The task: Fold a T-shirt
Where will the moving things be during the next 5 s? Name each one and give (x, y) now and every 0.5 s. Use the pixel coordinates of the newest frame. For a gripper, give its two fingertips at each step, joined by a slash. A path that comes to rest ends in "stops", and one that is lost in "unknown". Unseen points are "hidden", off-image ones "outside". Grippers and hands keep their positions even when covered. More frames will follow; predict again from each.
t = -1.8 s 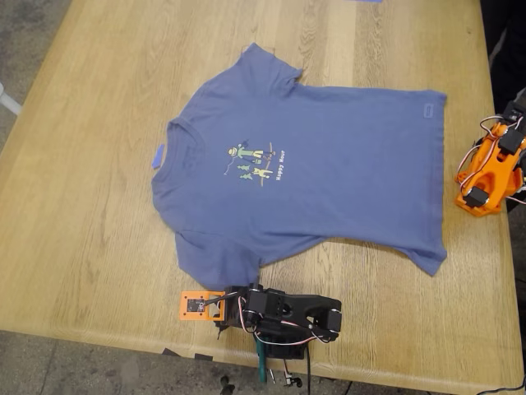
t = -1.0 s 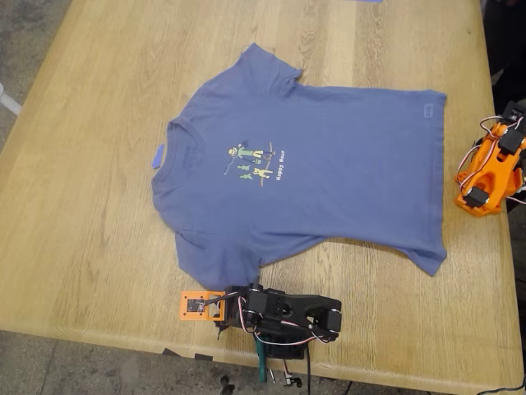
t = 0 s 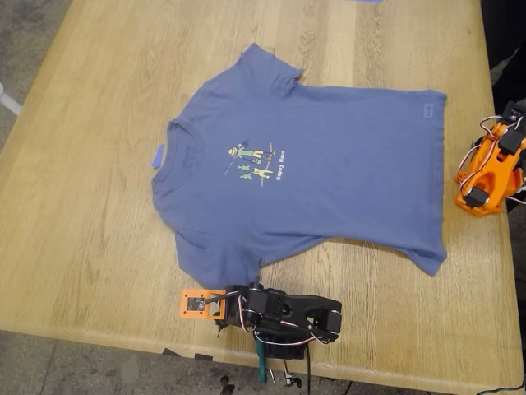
left gripper: (219, 328)/(224, 324) (219, 326)/(224, 322) (202, 321)/(208, 320) (184, 285)/(189, 283) (190, 234)/(195, 230) (188, 218)/(198, 211) (174, 209)/(192, 200) (156, 208)/(180, 195) (152, 205)/(171, 194) (158, 198)/(166, 193) (161, 194)/(168, 190)
right gripper: (498, 133)/(501, 138) (496, 132)/(499, 137) (485, 126)/(487, 131) (498, 100)/(501, 105) (451, 83)/(450, 89) (395, 95)/(390, 108) (359, 117)/(353, 132) (344, 132)/(340, 149) (332, 148)/(330, 166) (318, 166)/(318, 184) (308, 179)/(307, 200)

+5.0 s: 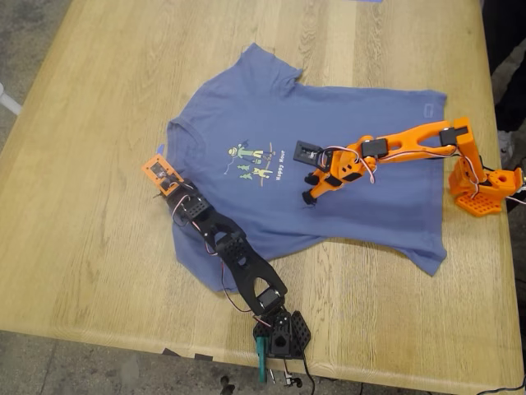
blue T-shirt: (297, 169) (298, 168) (299, 165) (312, 159) (325, 153) (331, 151) (336, 150) (341, 148) (341, 148) (340, 146) (339, 143)
left gripper: (161, 194)/(168, 190) (165, 193)/(172, 188) (187, 189)/(193, 185) (232, 179)/(239, 177) (277, 168)/(284, 168) (315, 177)/(322, 179) (353, 186)/(360, 190) (381, 194)/(391, 200) (368, 197)/(395, 206) (361, 193)/(394, 204) (365, 179)/(383, 186)
right gripper: (308, 179)/(307, 200) (307, 188)/(306, 208) (293, 197)/(293, 204) (294, 172)/(296, 179) (296, 147)/(298, 153) (301, 139)/(304, 145) (306, 131)/(310, 137) (311, 125)/(314, 130) (312, 123)/(315, 129) stops

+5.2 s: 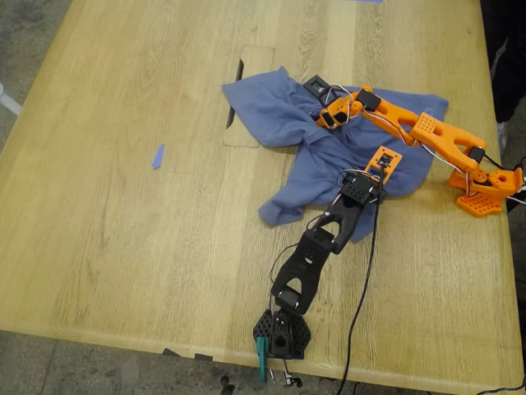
blue T-shirt: (337, 142) (330, 136) (318, 125) (318, 121) (317, 118) (329, 112) (346, 100) (370, 127) (382, 133) (393, 179) (385, 216)
left gripper: (367, 174)/(376, 178) (349, 161)/(358, 165) (311, 131)/(319, 132) (309, 120)/(318, 122) (308, 110)/(317, 112) (311, 95)/(320, 97) (324, 85)/(333, 87) (332, 101)/(342, 103) (355, 128)/(364, 131) (383, 184)/(391, 190) (375, 202)/(382, 209)
right gripper: (315, 119)/(318, 125) (321, 111)/(325, 117) (323, 95)/(326, 101) (339, 76)/(342, 82) (356, 57)/(357, 63) (374, 26)/(373, 34) (389, 6)/(385, 14) (408, 23)/(406, 33) (438, 39)/(435, 51) (457, 86)/(458, 98) (433, 133)/(437, 144)

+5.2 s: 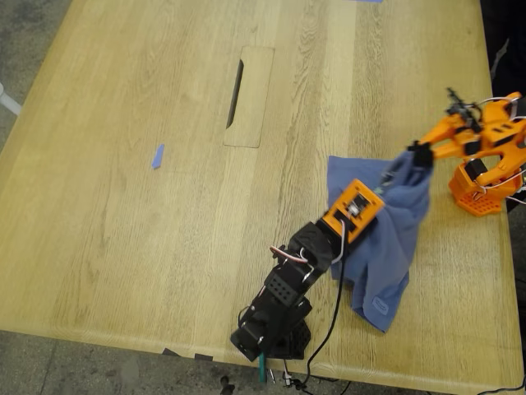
blue T-shirt: (377, 226) (360, 211) (342, 193) (316, 154) (314, 142) (309, 136) (308, 140) (314, 143) (319, 151) (323, 161) (326, 169)
left gripper: (362, 197)/(369, 203) (302, 156)/(311, 158) (258, 149)/(266, 148) (231, 121)/(239, 119) (241, 108)/(249, 107) (239, 106)/(248, 105) (237, 117)/(245, 116) (254, 130)/(263, 130) (281, 157)/(289, 158) (309, 186)/(317, 188) (305, 200)/(323, 206)
right gripper: (413, 149)/(417, 160) (352, 122)/(352, 130) (319, 107)/(317, 115) (311, 70)/(308, 77) (321, 52)/(317, 60) (325, 50)/(321, 57) (322, 61)/(319, 68) (339, 74)/(338, 81) (363, 105)/(364, 112) (382, 132)/(383, 138) (392, 150)/(393, 157)

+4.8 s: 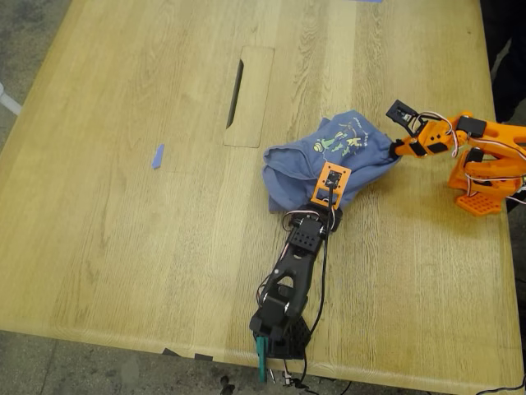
left gripper: (318, 201)/(326, 203) (284, 200)/(318, 210) (275, 202)/(317, 208) (311, 175)/(339, 187) (295, 178)/(314, 184) (279, 181)/(289, 182) (286, 180)/(294, 180) (298, 179)/(307, 180) (284, 187)/(291, 187) (235, 218)/(241, 216) (213, 289)/(219, 286)
right gripper: (391, 147)/(393, 154) (392, 154)/(394, 160) (398, 141)/(399, 147) (388, 119)/(387, 128) (377, 127)/(377, 134) (366, 134)/(367, 141) (361, 140)/(362, 146) (356, 145)/(358, 152) (369, 136)/(370, 142) (412, 113)/(412, 119) (472, 126)/(474, 131)

